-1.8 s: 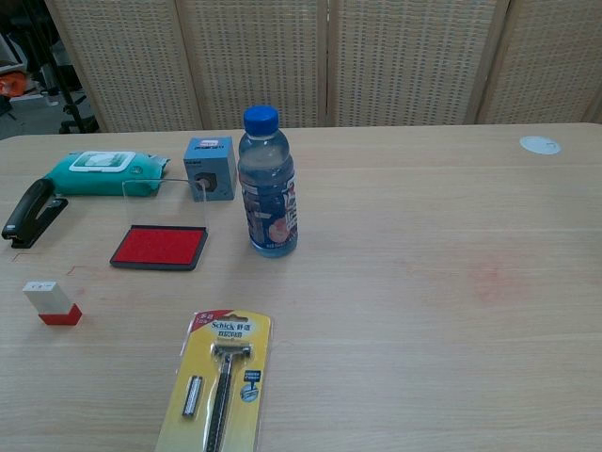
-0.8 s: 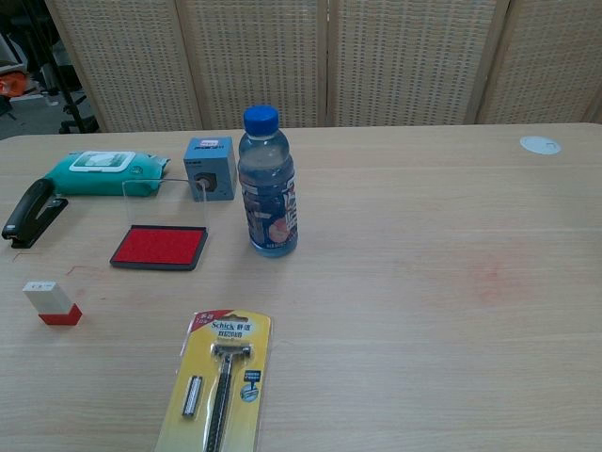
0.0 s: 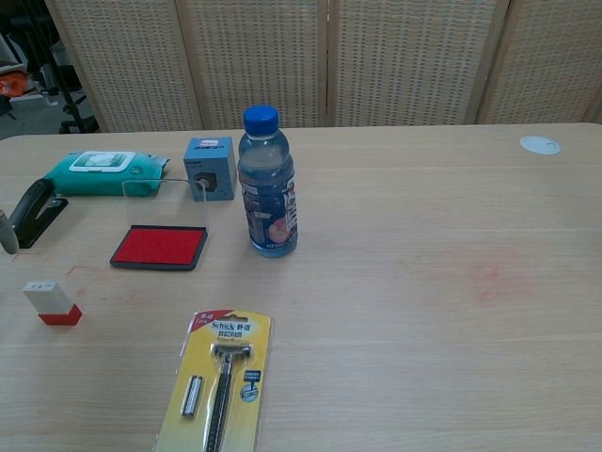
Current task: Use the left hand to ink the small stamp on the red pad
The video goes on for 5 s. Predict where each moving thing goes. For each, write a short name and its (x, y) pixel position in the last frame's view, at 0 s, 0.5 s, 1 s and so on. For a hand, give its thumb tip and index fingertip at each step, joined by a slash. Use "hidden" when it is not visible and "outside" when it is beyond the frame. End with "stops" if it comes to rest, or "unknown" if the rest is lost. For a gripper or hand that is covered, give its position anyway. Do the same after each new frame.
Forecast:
small white and red stamp: (53, 303) (53, 303) (53, 303) (52, 301) (52, 284) (58, 218) (103, 213) (128, 221) (142, 233) (150, 237) (151, 238)
left robot hand: (0, 290)/(13, 251) (22, 295)/(38, 263) (32, 297)/(42, 273) (37, 297)/(41, 280) (37, 282)/(39, 267) (41, 213)/(42, 197) (90, 206)/(91, 192) (117, 214)/(118, 200) (131, 226)/(132, 213) (139, 231)/(139, 218) (141, 234)/(142, 220)

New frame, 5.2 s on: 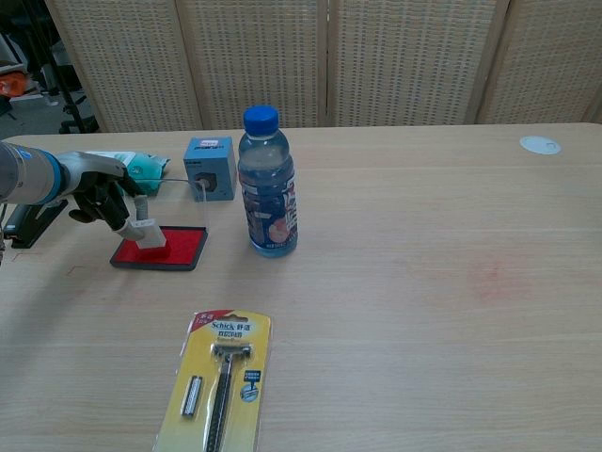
small white and red stamp: (151, 238) (150, 238) (142, 227) (96, 229) (29, 252) (22, 266) (24, 269) (24, 271) stops
left robot hand: (142, 234)/(142, 220) (142, 236)/(141, 220) (132, 225)/(132, 208) (84, 226)/(87, 208) (14, 249)/(20, 231) (8, 262)/(13, 245) (12, 264)/(17, 248) (11, 264)/(19, 248) stops

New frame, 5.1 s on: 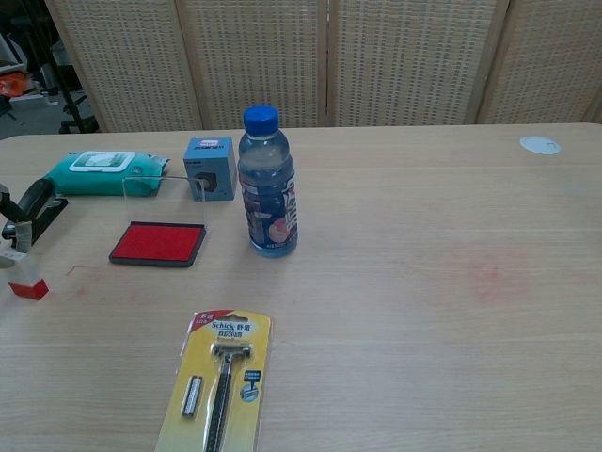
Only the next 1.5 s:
left robot hand: (13, 263)/(23, 250) (3, 263)/(16, 249) (0, 261)/(11, 243) outside

